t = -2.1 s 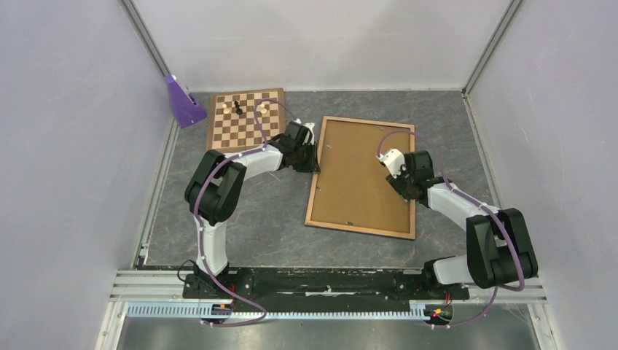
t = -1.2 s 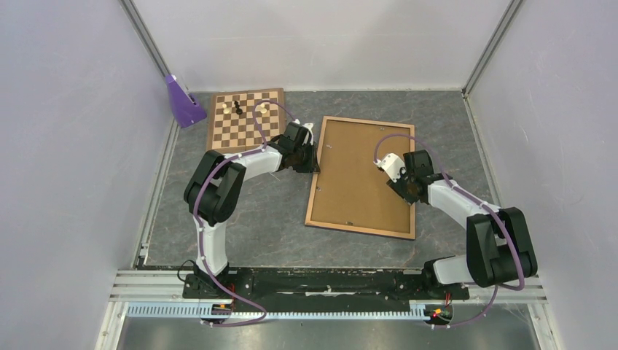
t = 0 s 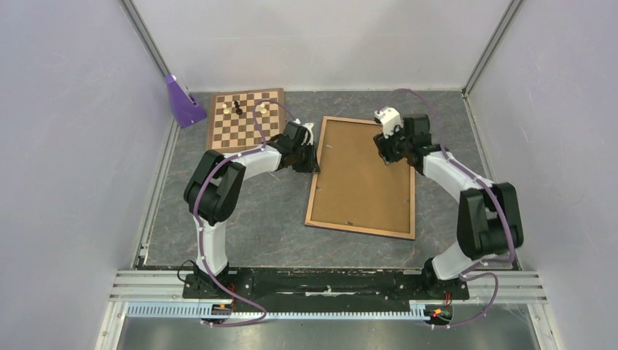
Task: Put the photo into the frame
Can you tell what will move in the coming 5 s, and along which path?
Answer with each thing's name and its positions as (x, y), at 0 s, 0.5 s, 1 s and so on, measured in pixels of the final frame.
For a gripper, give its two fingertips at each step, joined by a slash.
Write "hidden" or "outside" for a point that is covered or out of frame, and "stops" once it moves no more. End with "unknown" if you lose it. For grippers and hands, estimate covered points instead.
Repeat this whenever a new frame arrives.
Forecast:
robot's right gripper: (379, 154)/(389, 146) (338, 136)/(346, 129) (331, 141)/(338, 135) (330, 145)/(335, 138) (328, 148)/(334, 142) (327, 146)/(333, 140) (326, 143)/(331, 137) (326, 143)/(332, 137) (333, 135)/(339, 130) (332, 139)/(339, 134) (327, 141)/(334, 136)

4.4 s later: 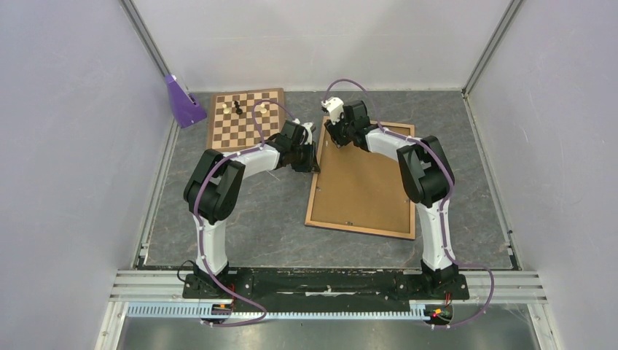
robot's right gripper: (333, 139)/(339, 134) (329, 140)/(335, 135) (326, 142)/(332, 136) (326, 142)/(332, 137) (328, 141)/(335, 135) (358, 134)/(366, 129) (384, 157)/(393, 151) (401, 160)/(409, 153) (406, 159)/(414, 152) stops

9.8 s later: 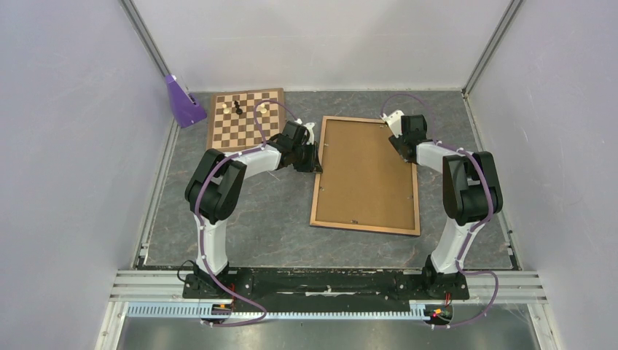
robot's right gripper: (410, 152)/(422, 144) (400, 137)/(412, 131) (387, 134)/(398, 127) (385, 129)/(396, 123) (383, 126)/(394, 120) (382, 124)/(393, 118) (380, 123)/(391, 117) (379, 123)/(390, 117) stops

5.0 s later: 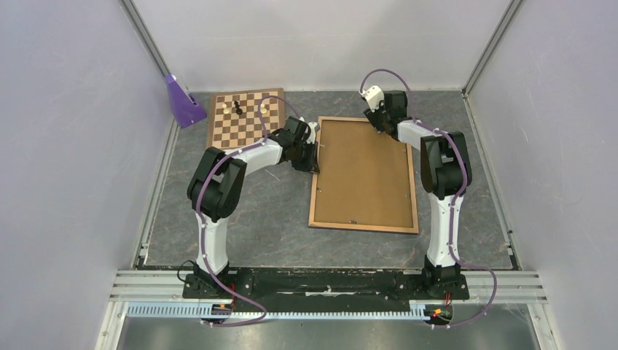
robot's right gripper: (376, 123)/(385, 116) (386, 128)/(397, 120) (386, 134)/(398, 127) (380, 127)/(391, 121) (379, 125)/(390, 119) (379, 123)/(390, 117) (377, 122)/(387, 115) (376, 121)/(386, 113) (375, 121)/(384, 113) (374, 121)/(383, 112) (376, 129)/(386, 119)

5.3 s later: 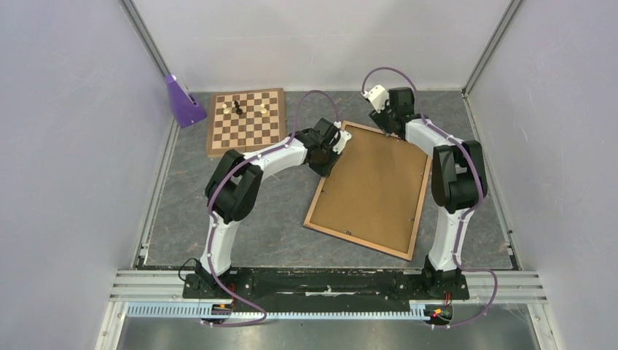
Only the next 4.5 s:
robot's left gripper: (325, 173)/(328, 175) (326, 164)/(328, 167) (329, 155)/(331, 159) (329, 149)/(333, 156) (315, 136)/(327, 147) (294, 164)/(311, 166) (302, 173)/(309, 173) (310, 160)/(315, 161) (315, 155)/(319, 157) (311, 156)/(321, 161)
robot's right gripper: (387, 125)/(398, 116) (399, 135)/(409, 127) (394, 131)/(402, 124) (398, 130)/(401, 128) (415, 132)/(419, 131) (427, 158)/(431, 158) (423, 171)/(436, 170) (398, 162)/(413, 153) (355, 165)/(364, 153) (332, 173)/(338, 160)

